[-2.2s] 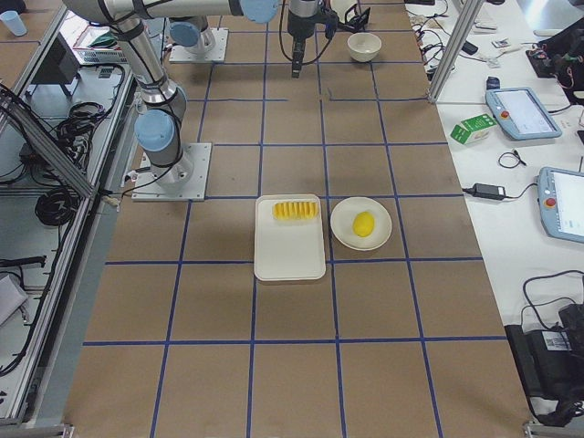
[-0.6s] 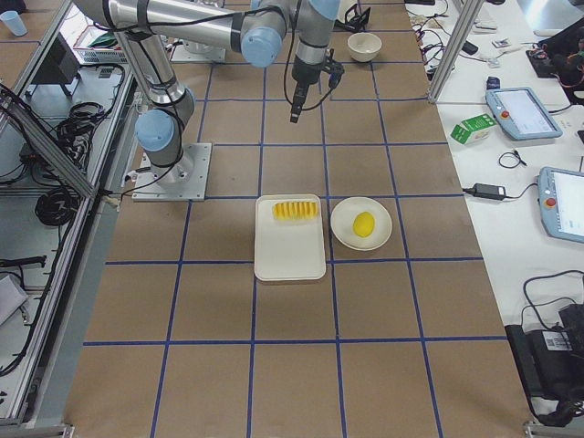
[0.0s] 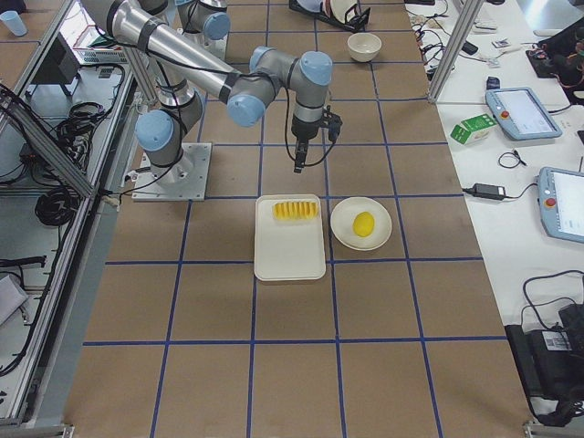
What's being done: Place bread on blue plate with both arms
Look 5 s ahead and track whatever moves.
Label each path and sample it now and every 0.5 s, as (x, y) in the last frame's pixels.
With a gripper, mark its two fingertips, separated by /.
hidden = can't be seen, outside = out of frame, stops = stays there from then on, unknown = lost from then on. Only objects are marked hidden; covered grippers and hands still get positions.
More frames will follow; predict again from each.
yellow ridged bread: (296, 210) (296, 210) (296, 210) (295, 207) (294, 204) (297, 195) (306, 170) (311, 141) (315, 122) (318, 110) (321, 98)
blue plate: (310, 2) (310, 2) (310, 2) (310, 1) (310, 1) (309, 1) hidden (310, 5) (309, 22) (307, 56) (305, 88)
right gripper: (297, 172)/(298, 165) (300, 196)/(300, 187) (302, 217)/(302, 207) (302, 214)/(302, 205) (301, 210)/(301, 202) (304, 200)/(305, 193) (314, 173)/(315, 167) (318, 144)/(318, 138) (321, 124)/(321, 119) (323, 112)/(324, 106) (326, 100)/(326, 95)

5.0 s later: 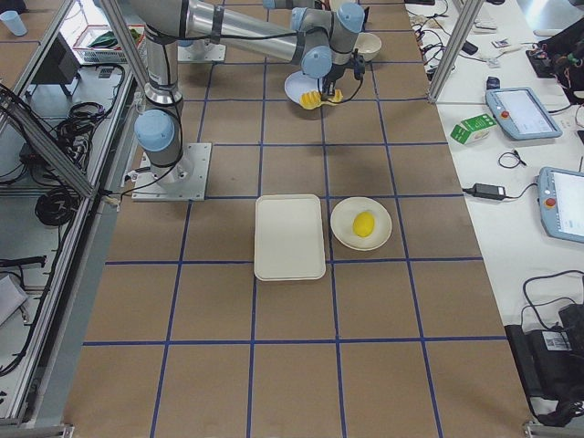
yellow ridged bread: (321, 99) (318, 96) (315, 93) (311, 90) stops
right gripper: (326, 100)/(326, 95) (322, 97)/(322, 92) (318, 94)/(318, 90) (315, 93)/(315, 88) (312, 94)/(312, 88) (309, 96)/(309, 88) (311, 95)/(311, 88) (313, 97)/(313, 89) (315, 99)/(315, 92) (317, 100)/(317, 94) (311, 93)/(311, 87)

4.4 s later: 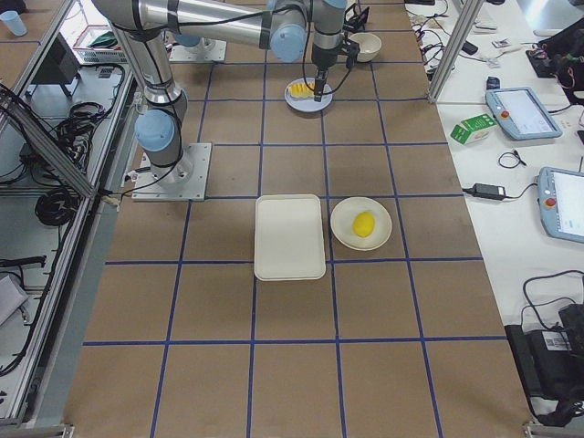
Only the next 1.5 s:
right gripper: (318, 101)/(318, 95) (312, 94)/(312, 88) (306, 87)/(306, 81) (301, 81)/(301, 76)

